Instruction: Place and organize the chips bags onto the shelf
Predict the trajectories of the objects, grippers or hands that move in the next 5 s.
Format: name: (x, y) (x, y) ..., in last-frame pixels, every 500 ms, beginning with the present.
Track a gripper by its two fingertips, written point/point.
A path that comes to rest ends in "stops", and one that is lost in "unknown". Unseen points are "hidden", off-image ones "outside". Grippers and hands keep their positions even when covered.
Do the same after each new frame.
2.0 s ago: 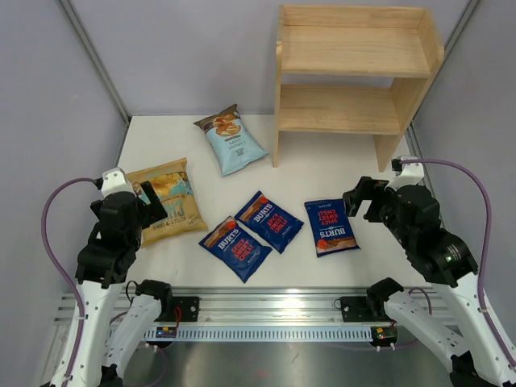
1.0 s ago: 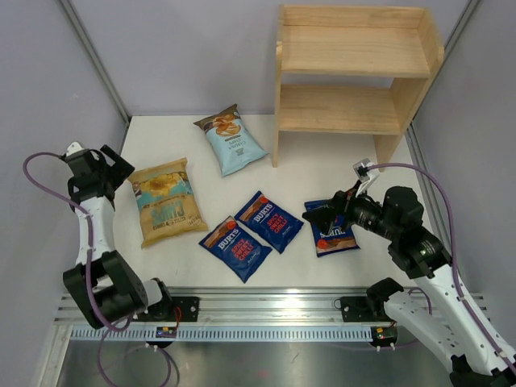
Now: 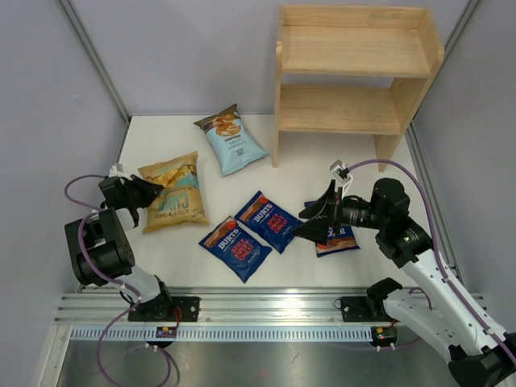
yellow kettle chips bag: (173, 193) (179, 186) (202, 172) (245, 167) (266, 166) (284, 167) (284, 179) (280, 187) (269, 167) (271, 151) (279, 147)
robot's left gripper: (160, 188)/(161, 186) (162, 179)/(162, 179) (190, 162)/(190, 162) (233, 153)/(233, 153) (255, 153)/(255, 153) (264, 141)/(265, 139) (251, 156)/(268, 174) (270, 186)/(271, 192) (258, 166)/(260, 169) (264, 151)/(264, 151) (261, 145)/(261, 144)
robot's right gripper: (293, 230)/(299, 214) (276, 206)/(289, 202) (256, 204)/(268, 204) (255, 208)/(265, 200) (268, 205)/(280, 190) (288, 204)/(290, 200) (292, 218)/(294, 214) (296, 224)/(297, 219) (307, 212)/(321, 193) (312, 192)/(321, 186) (308, 200)/(315, 192)

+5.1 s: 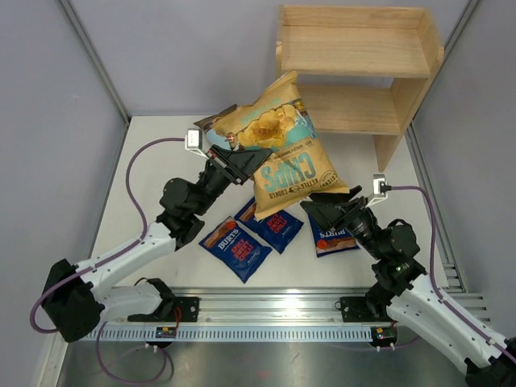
yellow kettle chips bag: (281, 147) (292, 152) (306, 146) (334, 135) (352, 109) (359, 102) (364, 98) (372, 97) stops
robot's left gripper: (269, 148)/(269, 148) (285, 155)/(285, 154) (241, 157)/(254, 150) (189, 168)/(214, 164) (173, 178)/(203, 179) (175, 182)/(204, 186) (176, 182)/(205, 187) (177, 182)/(207, 188) (183, 184)/(213, 188) (185, 178)/(216, 178) (186, 160)/(211, 149)
robot's right gripper: (302, 201)/(309, 192) (301, 188)/(305, 185) (305, 180)/(310, 179) (328, 162)/(331, 167) (353, 124)/(354, 131) (356, 120)/(357, 132) (366, 119)/(366, 127) (375, 116)/(374, 124) (387, 113)/(386, 136) (384, 129)/(390, 152) (372, 147)/(385, 164)

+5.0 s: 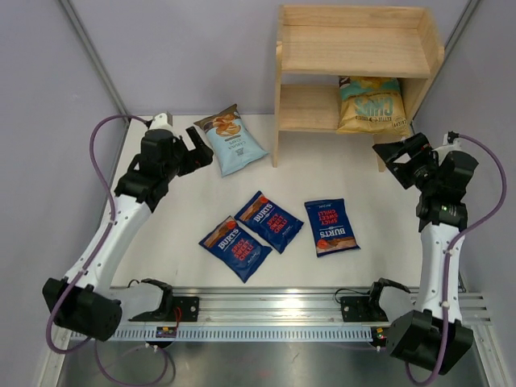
light blue cassava chips bag: (231, 141) (231, 141) (231, 141) (227, 144) (223, 147) (226, 149) (234, 155) (243, 153) (247, 159) (257, 163) (269, 161)
robot's left gripper: (185, 161)/(211, 151) (192, 147)/(209, 133) (211, 150)/(223, 136) (219, 140)/(223, 135) (213, 146)/(213, 144) (209, 148)/(209, 146) (225, 157)/(225, 156) (233, 156)/(234, 155) (236, 162)/(237, 161) (246, 167)/(247, 167) (246, 169)/(255, 163)
robot's right gripper: (375, 146)/(387, 163) (348, 152)/(352, 166) (343, 156)/(348, 164) (342, 156)/(347, 164) (321, 167)/(328, 174) (274, 187)/(283, 193) (266, 180)/(273, 182) (268, 184)/(271, 181) (276, 195)/(275, 187) (277, 181)/(283, 181) (285, 179)/(287, 179)

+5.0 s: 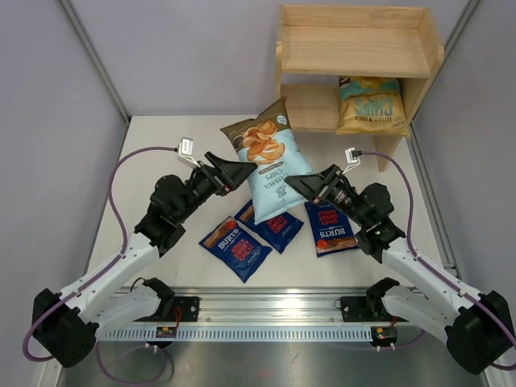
light blue cassava chips bag: (270, 160) (315, 138) (316, 117) (317, 101) (311, 93) (304, 95) (305, 96) stops
robot's left gripper: (243, 169)/(254, 163) (201, 175)/(224, 170) (176, 186)/(204, 189) (168, 200)/(198, 204) (166, 200)/(196, 204) (166, 200)/(195, 205) (166, 200)/(196, 205) (187, 204)/(215, 201) (191, 247)/(213, 230) (208, 256)/(225, 238) (216, 246)/(217, 246)
robot's right gripper: (288, 178)/(290, 178) (324, 157)/(326, 160) (328, 127)/(329, 132) (327, 106)/(328, 111) (313, 98)/(315, 104) (305, 93)/(316, 108) (315, 107)/(331, 123) (333, 105)/(357, 118) (331, 158)/(355, 169) (322, 168)/(344, 177) (320, 173)/(341, 181)

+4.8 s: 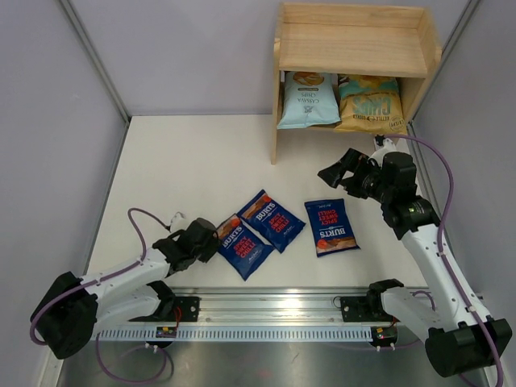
dark blue Burts chips bag: (239, 246) (233, 242) (227, 233) (241, 214) (246, 206) (251, 205) (256, 209) (259, 219) (260, 215) (251, 195) (254, 163)
robot's left gripper: (216, 248)/(220, 242) (212, 237)/(212, 237) (211, 225)/(211, 225) (225, 205)/(225, 205) (231, 199)/(231, 199) (235, 198)/(235, 198) (228, 187)/(245, 192) (248, 201)/(256, 225) (254, 211)/(255, 215) (248, 199)/(248, 199) (240, 166)/(240, 166)
robot's right gripper: (320, 173)/(341, 181) (304, 194)/(319, 201) (275, 220)/(284, 224) (265, 225)/(271, 220) (256, 225)/(262, 213) (259, 217)/(261, 210) (269, 223)/(269, 220) (272, 229)/(273, 226) (271, 221)/(272, 218) (278, 216)/(291, 199) (284, 220)/(296, 204)

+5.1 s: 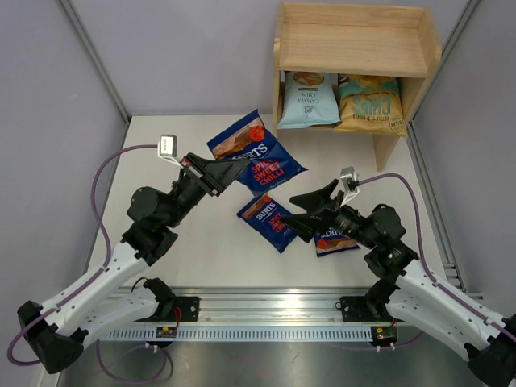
dark blue Burts chips bag: (256, 153) (274, 157) (277, 158) (285, 150) (317, 112) (329, 54) (322, 44) (311, 35) (313, 41) (316, 41) (311, 38)
robot's left gripper: (248, 158)/(248, 158) (263, 160)/(263, 160) (268, 162)/(268, 162) (265, 153)/(266, 152) (224, 148)/(243, 145) (193, 178)/(222, 176) (177, 184)/(208, 182) (175, 189)/(205, 187) (175, 192)/(205, 190) (179, 194)/(209, 193) (181, 195)/(212, 194)
robot's right gripper: (281, 217)/(290, 198) (287, 197)/(294, 179) (286, 187)/(290, 174) (292, 174)/(293, 172) (330, 123)/(332, 125) (328, 65)/(329, 70) (321, 52)/(321, 57) (308, 42)/(309, 48) (300, 29)/(317, 55) (310, 38)/(333, 59) (305, 46)/(318, 57)

